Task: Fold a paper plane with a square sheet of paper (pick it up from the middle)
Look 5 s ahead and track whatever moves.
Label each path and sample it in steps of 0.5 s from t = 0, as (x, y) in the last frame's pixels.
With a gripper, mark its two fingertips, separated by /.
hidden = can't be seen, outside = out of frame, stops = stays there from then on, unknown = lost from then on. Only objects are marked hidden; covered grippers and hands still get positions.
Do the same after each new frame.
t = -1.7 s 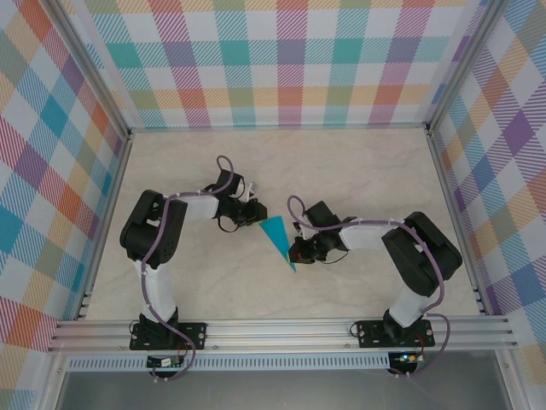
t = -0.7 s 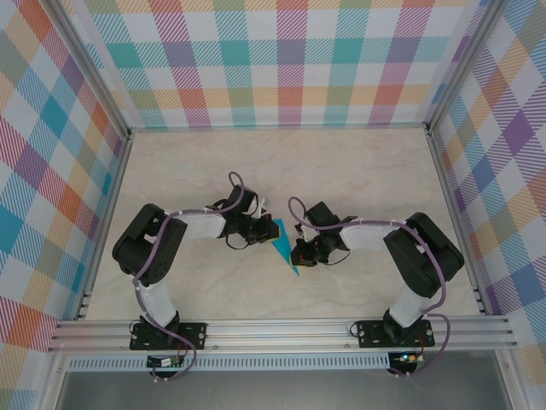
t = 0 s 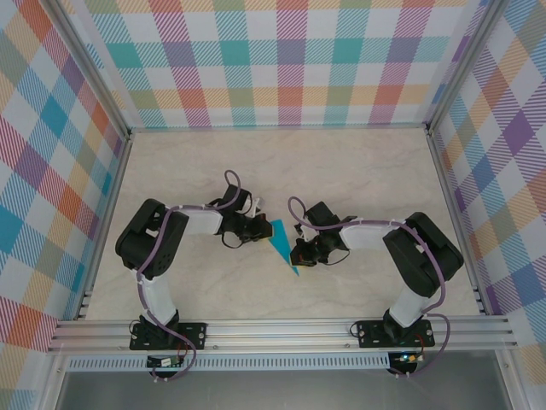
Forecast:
robot's left gripper: (272, 234)/(272, 234) (258, 221)/(258, 221) (250, 217)/(250, 217) (271, 230)/(271, 230) (271, 235)/(271, 235) (269, 234)/(269, 234) (269, 232)/(269, 232) (255, 218)/(274, 211) (268, 232)/(289, 230) (267, 239)/(278, 238) (275, 230)/(275, 230)
robot's right gripper: (292, 266)/(292, 266) (291, 264)/(291, 264) (292, 264)/(292, 264) (292, 262)/(292, 262) (280, 249)/(280, 249) (281, 254)/(281, 254) (298, 274)/(298, 274) (301, 235)/(326, 242) (320, 234)/(347, 246) stops

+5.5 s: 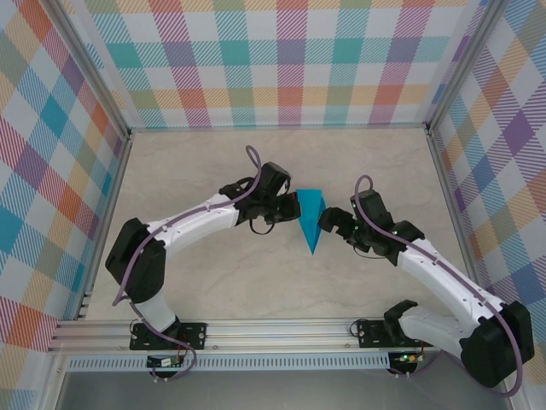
blue folded paper plane: (311, 216) (300, 238) (295, 236) (291, 235) (291, 235) (290, 236) (290, 237) (290, 237) (292, 238) (301, 229) (303, 237)
robot's left gripper: (298, 212)/(298, 212) (287, 236)/(287, 236) (280, 235)/(280, 235) (275, 236)/(275, 236) (275, 236)/(275, 236) (275, 236)/(275, 236) (276, 237)/(276, 237) (267, 238)/(277, 234) (236, 231)/(259, 220) (226, 234)/(254, 223) (226, 236)/(254, 226)
robot's right gripper: (323, 221)/(348, 234) (312, 231)/(325, 237) (292, 239)/(307, 242) (284, 240)/(306, 242) (285, 240)/(309, 243) (281, 242)/(297, 245) (283, 248)/(296, 250) (287, 245)/(296, 246) (293, 245)/(296, 246) (302, 234)/(304, 234) (302, 243)/(304, 243)

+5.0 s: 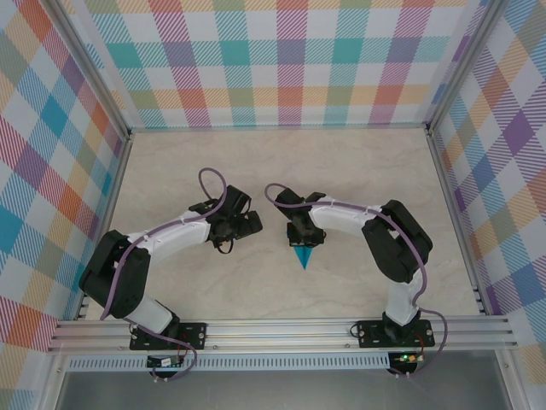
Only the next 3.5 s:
blue folded paper plane: (303, 237) (299, 223) (295, 205) (292, 194) stops
robot's left gripper: (226, 236)/(254, 226) (222, 233)/(250, 223) (220, 230)/(249, 220) (216, 207)/(246, 198) (166, 194)/(198, 182) (152, 214)/(182, 203) (166, 207)/(195, 201) (176, 205)/(203, 203)
robot's right gripper: (302, 243)/(304, 243) (294, 212)/(294, 212) (292, 201)/(295, 201) (289, 199)/(298, 199) (334, 161)/(367, 167) (383, 208)/(414, 217) (374, 197)/(404, 202) (361, 198)/(389, 199)

